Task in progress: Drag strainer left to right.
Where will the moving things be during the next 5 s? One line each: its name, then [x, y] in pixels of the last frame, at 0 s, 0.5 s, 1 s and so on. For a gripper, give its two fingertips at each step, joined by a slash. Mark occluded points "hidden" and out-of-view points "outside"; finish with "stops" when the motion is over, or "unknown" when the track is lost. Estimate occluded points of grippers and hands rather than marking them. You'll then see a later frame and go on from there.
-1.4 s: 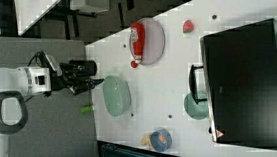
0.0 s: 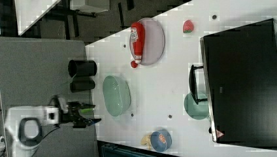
green strainer: [116, 96] [116, 96] [116, 96] [117, 96] [119, 97] [124, 98] [131, 97] [138, 95] [145, 93] [152, 93] [160, 92]
robot gripper: [96, 106]/[101, 119] [105, 101]/[109, 115] [115, 95]/[118, 111] [120, 90]/[122, 107] [120, 87]/[124, 104] [126, 89]/[130, 106] [134, 88]/[137, 106] [143, 86]/[144, 106] [151, 85]/[152, 105] [160, 83]/[161, 104] [169, 82]/[169, 104]

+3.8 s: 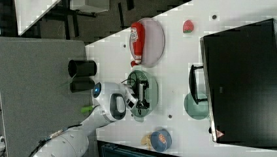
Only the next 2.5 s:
green strainer: [142, 93] [150, 93] [157, 92] [165, 92] stops
robot gripper: [148, 85]/[149, 105] [157, 84]/[158, 105] [166, 82]/[167, 104] [174, 81]/[175, 103] [146, 81]/[150, 103] [122, 81]/[128, 103]

